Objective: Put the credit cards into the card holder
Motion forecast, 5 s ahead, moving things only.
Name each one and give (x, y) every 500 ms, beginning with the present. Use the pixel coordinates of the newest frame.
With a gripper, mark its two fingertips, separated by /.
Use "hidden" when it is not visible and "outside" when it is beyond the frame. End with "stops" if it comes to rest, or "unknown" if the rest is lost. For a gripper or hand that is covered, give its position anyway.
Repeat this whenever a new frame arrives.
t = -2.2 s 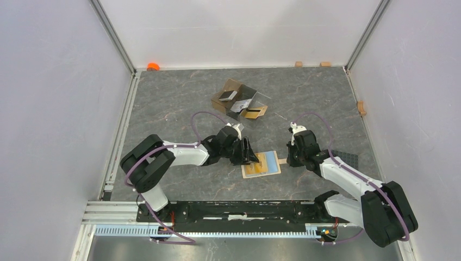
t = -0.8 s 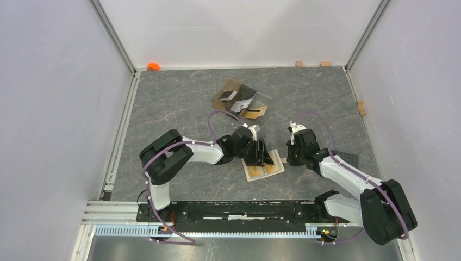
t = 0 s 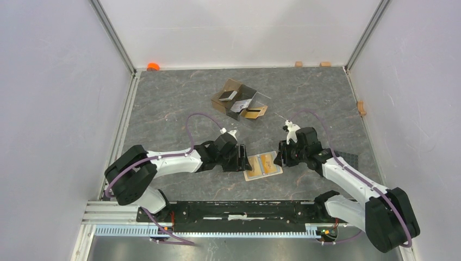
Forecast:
gold credit card: (267, 164) (267, 164) (265, 163) (263, 162) (260, 161) (254, 164) (249, 167) hidden hidden hidden hidden
robot's left gripper: (239, 169)/(251, 168) (239, 171)/(247, 170) (242, 170)/(247, 170) (243, 170)/(246, 170) (243, 170)/(246, 170) (239, 167)/(243, 166) (233, 163)/(238, 162) (229, 150)/(241, 149) (248, 114)/(265, 118) (252, 111)/(267, 117) (255, 115)/(270, 121)
robot's right gripper: (274, 161)/(279, 160) (275, 165)/(278, 165) (274, 164)/(275, 164) (268, 163)/(269, 163) (261, 166)/(263, 165) (255, 168)/(260, 166) (262, 162)/(269, 159) (275, 151)/(290, 148) (284, 144)/(302, 141) stops

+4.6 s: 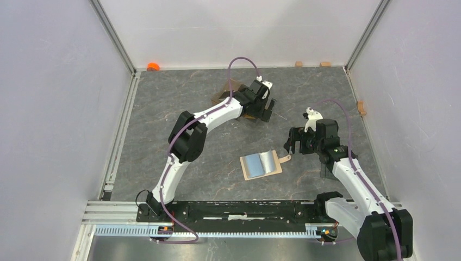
gold credit card: (254, 112) hidden hidden hidden (264, 111) (261, 135) (259, 154) (265, 158) (267, 163) stops
robot's left gripper: (252, 113)/(268, 119) (256, 115)/(271, 121) (260, 116)/(275, 123) (263, 117)/(267, 119) (259, 114)/(259, 114) (253, 124)/(253, 124) (256, 159)/(256, 159) (241, 161)/(251, 163) (241, 166)/(252, 165) stops
robot's right gripper: (285, 145)/(302, 143) (285, 146)/(302, 144) (285, 147)/(302, 145) (285, 147)/(301, 145) (284, 146)/(300, 144) (273, 146)/(284, 139) (261, 158)/(262, 155) (270, 156)/(270, 156) (271, 163)/(271, 163) stops

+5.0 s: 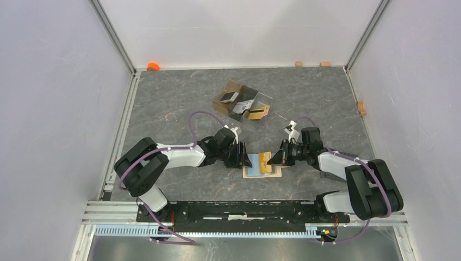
gold credit card: (265, 163) (267, 165) (269, 167) (270, 168) (268, 168) (264, 167) (262, 166) (262, 166) (258, 165) stops
robot's right gripper: (268, 162)/(268, 162) (270, 166)/(270, 166) (272, 168)/(272, 168) (273, 169)/(273, 169) (270, 169)/(270, 169) (267, 169)/(267, 169) (263, 167)/(264, 167) (267, 160)/(274, 161) (261, 166)/(266, 166) (253, 163)/(261, 162) (276, 145)/(292, 144)

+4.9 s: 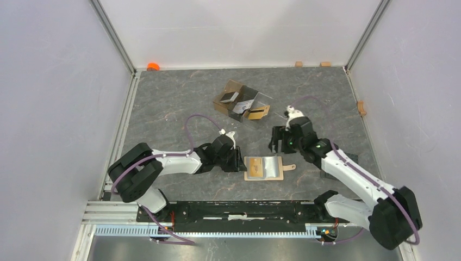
tan card holder wallet: (264, 168) (264, 168) (264, 165) (267, 161) (262, 166) (262, 167) (261, 166) (261, 166) (260, 166) (256, 165) (256, 158)
robot's left gripper: (241, 169)/(246, 169) (232, 171)/(242, 170) (230, 171)/(241, 171) (231, 168)/(242, 167) (231, 165)/(242, 164) (232, 164)/(244, 162) (240, 156)/(254, 154) (246, 163)/(251, 163) (246, 166)/(248, 166) (248, 167)/(248, 167) (231, 157)/(240, 157)
robot's right gripper: (270, 146)/(286, 144) (289, 165)/(299, 165) (290, 165)/(290, 165) (279, 149)/(279, 149) (252, 167)/(252, 167) (241, 170)/(250, 165) (266, 146)/(278, 142) (268, 158)/(276, 158) (261, 163)/(266, 163) (256, 164)/(258, 164) (258, 154)/(258, 154)

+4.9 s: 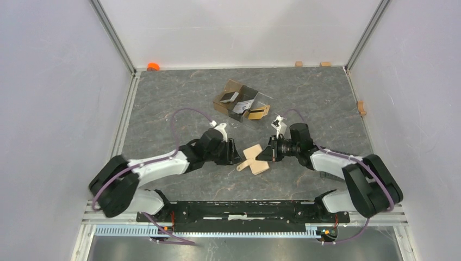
tan card holder wallet: (256, 159) (255, 146) hidden (249, 174) (249, 174) (248, 174) (243, 174) (242, 174) (242, 174) (246, 174) (247, 174)
robot's left gripper: (234, 160)/(242, 160) (217, 147)/(228, 145) (213, 151)/(223, 148) (216, 154)/(228, 153) (233, 164)/(243, 165) (234, 167)/(242, 168) (234, 173)/(239, 173) (223, 169)/(233, 169) (230, 171)/(237, 171) (239, 180)/(243, 180) (235, 171)/(245, 171)
robot's right gripper: (257, 157)/(257, 157) (257, 144)/(257, 144) (253, 160)/(253, 159) (248, 173)/(260, 158) (261, 173)/(272, 169) (257, 174)/(262, 172) (244, 161)/(245, 160) (243, 152)/(252, 148) (253, 175)/(259, 174) (251, 172)/(256, 172) (253, 171)/(260, 170)

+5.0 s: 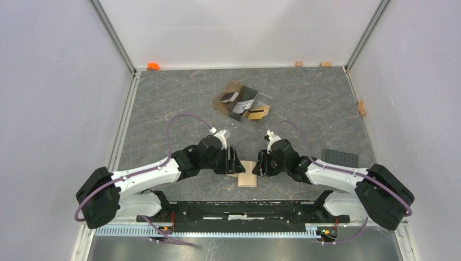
robot's left gripper: (234, 170)/(244, 170) (221, 173)/(229, 172) (224, 174)/(228, 173) (225, 173)/(227, 173) (225, 174)/(226, 174) (224, 175)/(224, 175) (232, 172)/(232, 172) (237, 171)/(237, 171) (241, 171)/(241, 171) stops

